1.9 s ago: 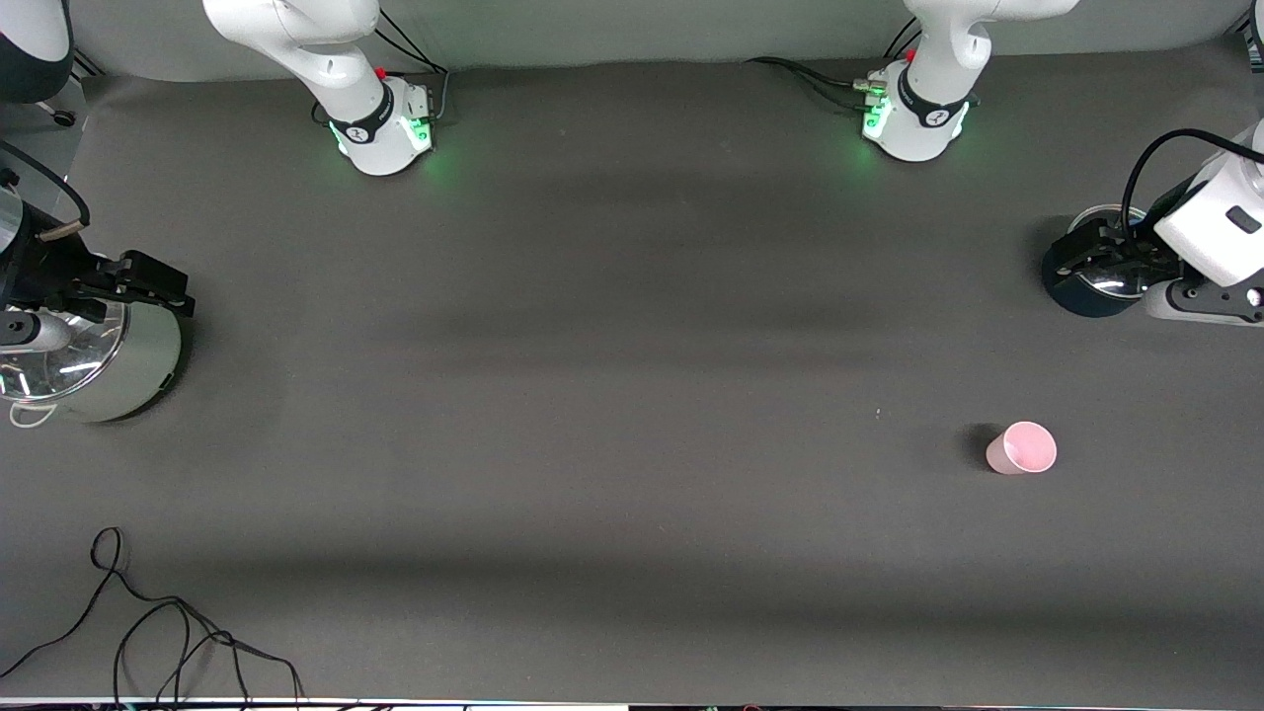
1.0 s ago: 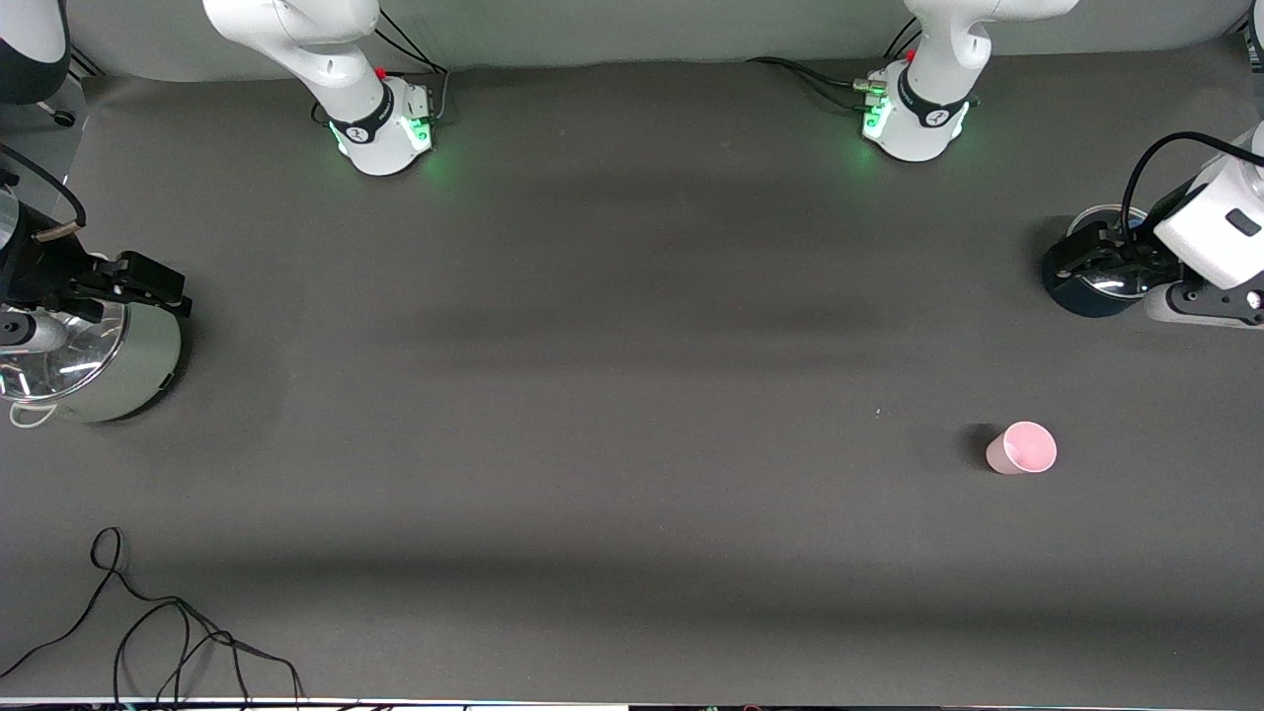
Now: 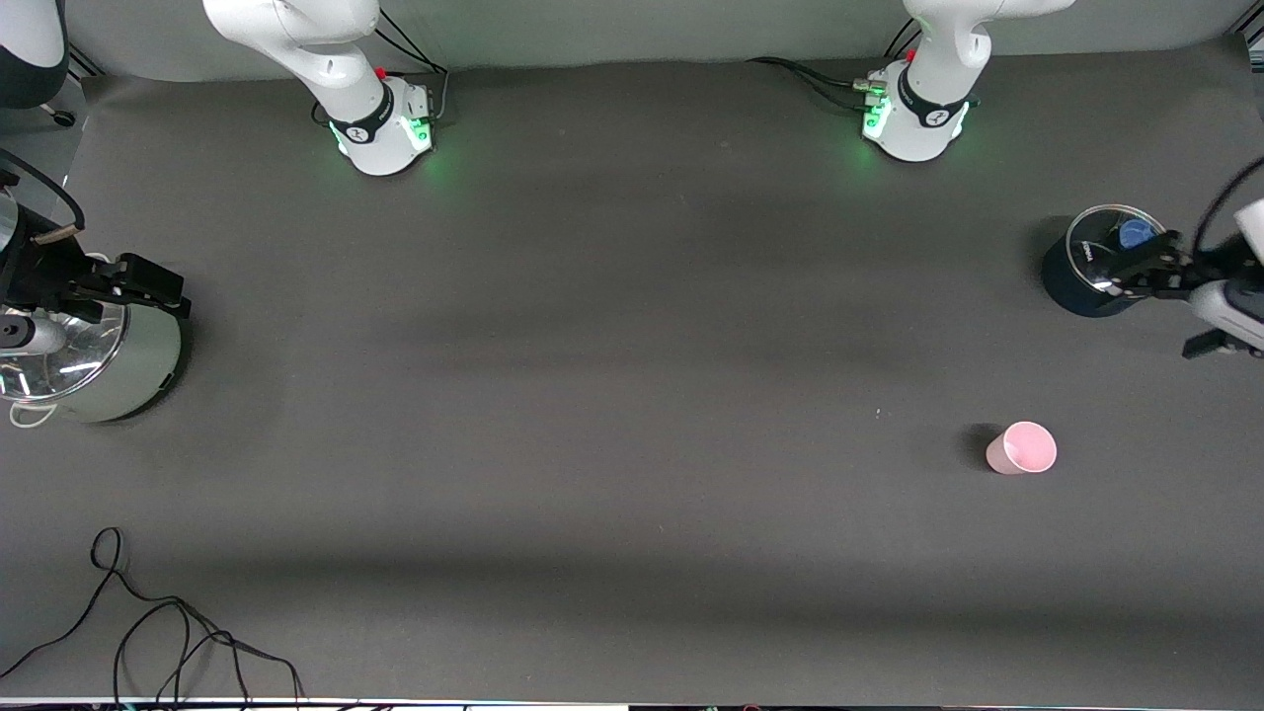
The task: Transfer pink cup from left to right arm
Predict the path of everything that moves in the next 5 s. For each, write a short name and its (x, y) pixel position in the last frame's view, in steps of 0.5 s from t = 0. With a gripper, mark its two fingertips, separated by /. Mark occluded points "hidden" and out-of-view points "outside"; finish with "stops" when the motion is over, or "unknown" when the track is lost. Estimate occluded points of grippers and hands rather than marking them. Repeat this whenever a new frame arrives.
pink cup: (1021, 448) (1021, 448) (1021, 448) (1021, 448) (1021, 448) (1021, 448) (1021, 448) (1020, 449) (1018, 453) (1013, 477) (969, 537)
robot's left gripper: (1100, 306)/(1179, 350) (1142, 344)/(1189, 407) (1140, 382)/(1166, 447) (1099, 407)/(1128, 461) (1033, 426)/(1062, 476) (1015, 432)/(1042, 481) (1001, 432)/(1024, 483) (1000, 433)/(1023, 482) (1000, 442)/(1015, 477) (988, 460)/(1004, 497) (942, 530)/(968, 571)

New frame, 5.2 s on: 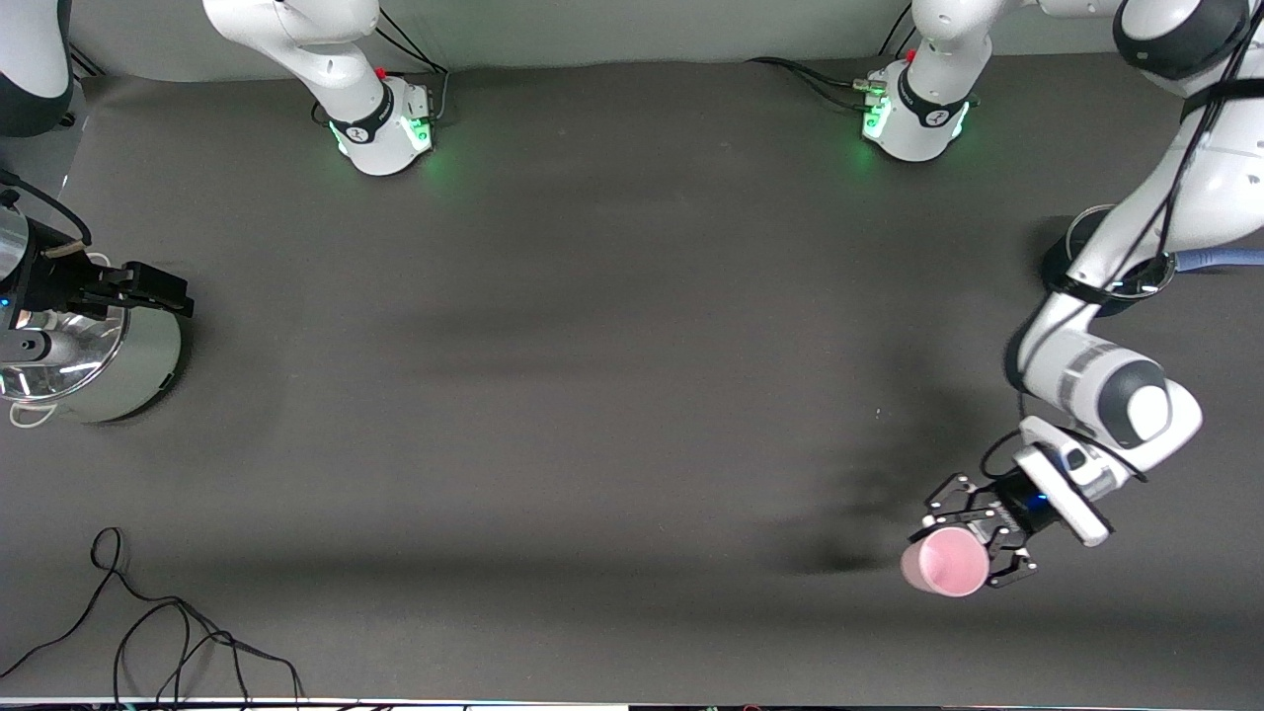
pink cup: (946, 561) (808, 500) (666, 385) (592, 321) (603, 329) (606, 332) (606, 332) (614, 344) stops
robot's left gripper: (912, 546)/(942, 587) (782, 485)/(816, 524) (655, 367)/(682, 408) (586, 309)/(611, 351) (600, 321)/(627, 364) (603, 323)/(630, 366) (603, 324)/(631, 367) (611, 336)/(640, 377) stops
robot's right gripper: (108, 312)/(187, 310) (105, 312)/(183, 310) (89, 309)/(168, 310) (98, 309)/(169, 308) (149, 296)/(205, 310) (282, 256)/(328, 297) (396, 257)/(420, 316) (496, 239)/(527, 297) (542, 247)/(577, 303) (564, 283)/(598, 340) (568, 290)/(601, 347)

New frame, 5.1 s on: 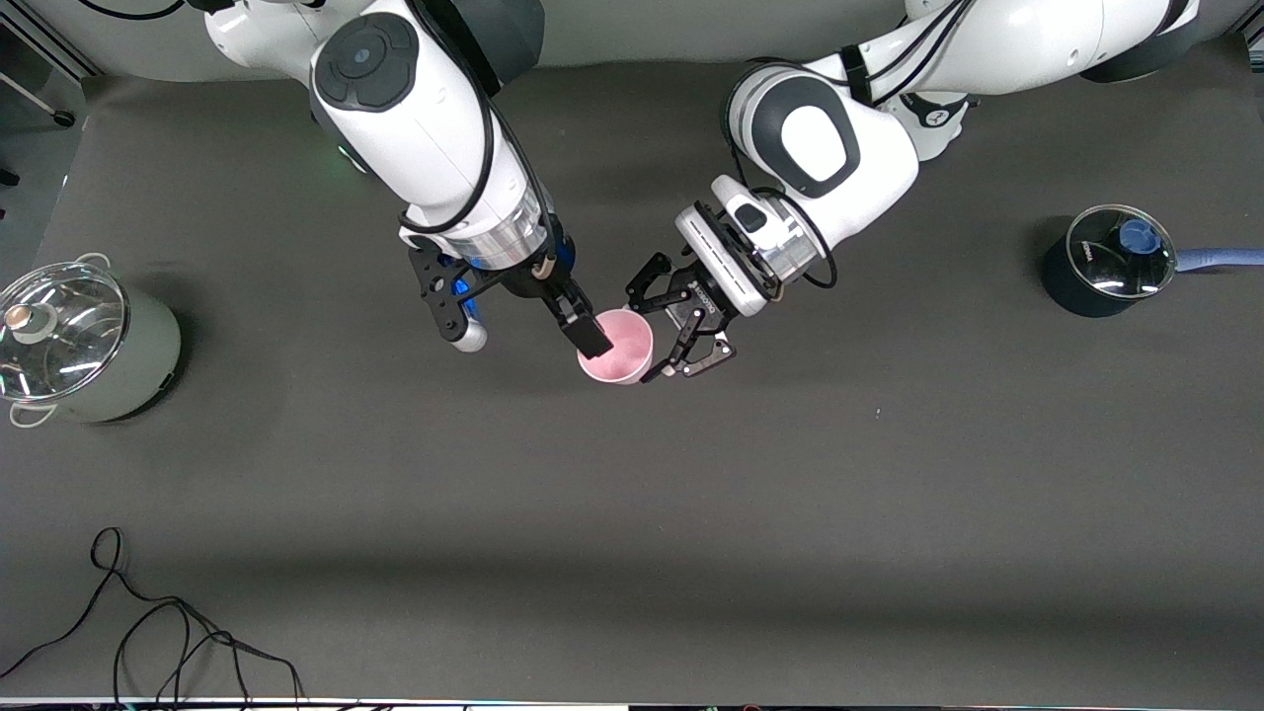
pink cup: (616, 348) (616, 348) (610, 343) (588, 345) (553, 346) (444, 334) (267, 351) (275, 399) (310, 406) (334, 405) (346, 408)
robot's left gripper: (613, 338)/(641, 379) (613, 338)/(641, 379) (608, 334)/(636, 375) (607, 333)/(635, 375) (612, 330)/(651, 386) (630, 346)/(677, 405) (714, 412)/(767, 465) (777, 431)/(825, 481) (800, 429)/(844, 481) (806, 426)/(846, 484) (835, 413)/(864, 478)
robot's right gripper: (570, 292)/(603, 349) (583, 294)/(615, 346) (602, 319)/(608, 329) (602, 322)/(605, 326) (540, 332)/(542, 335) (421, 325)/(424, 326) (245, 348)/(248, 349) (247, 400)/(250, 400) (296, 407)/(298, 408) (322, 403)/(324, 403) (318, 401)/(336, 404)

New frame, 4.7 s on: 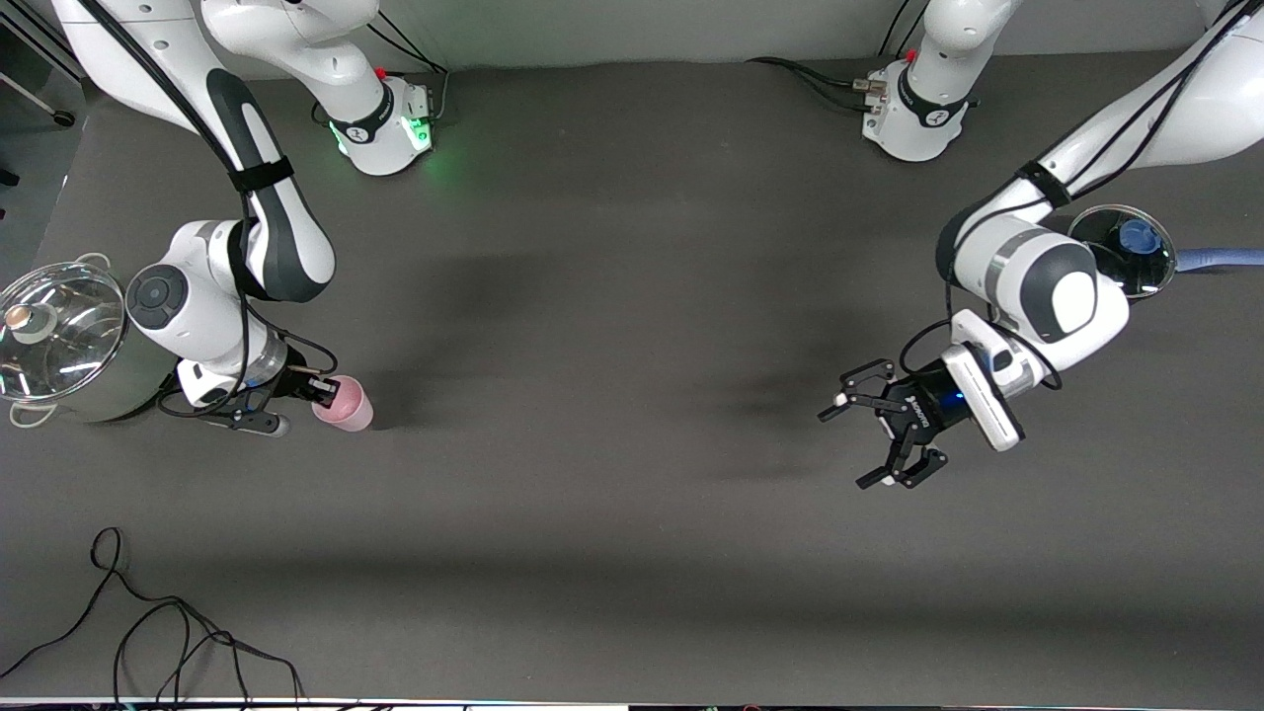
robot's left gripper: (821, 424)/(857, 485) (855, 391)/(872, 457) (925, 366)/(934, 429) (989, 331)/(1012, 382) (1010, 322)/(1067, 360) (1054, 319)/(1129, 330) (1065, 313)/(1145, 321) (1079, 313)/(1162, 322) (1075, 287)/(1166, 293) (1053, 280)/(1141, 288) (1047, 286)/(1133, 296)
robot's right gripper: (324, 402)/(326, 402) (316, 401)/(336, 405) (285, 391)/(326, 398) (195, 331)/(253, 338) (106, 281)/(176, 290) (106, 282)/(178, 290) (114, 279)/(187, 286) (119, 279)/(195, 284) (110, 289)/(188, 294) stops

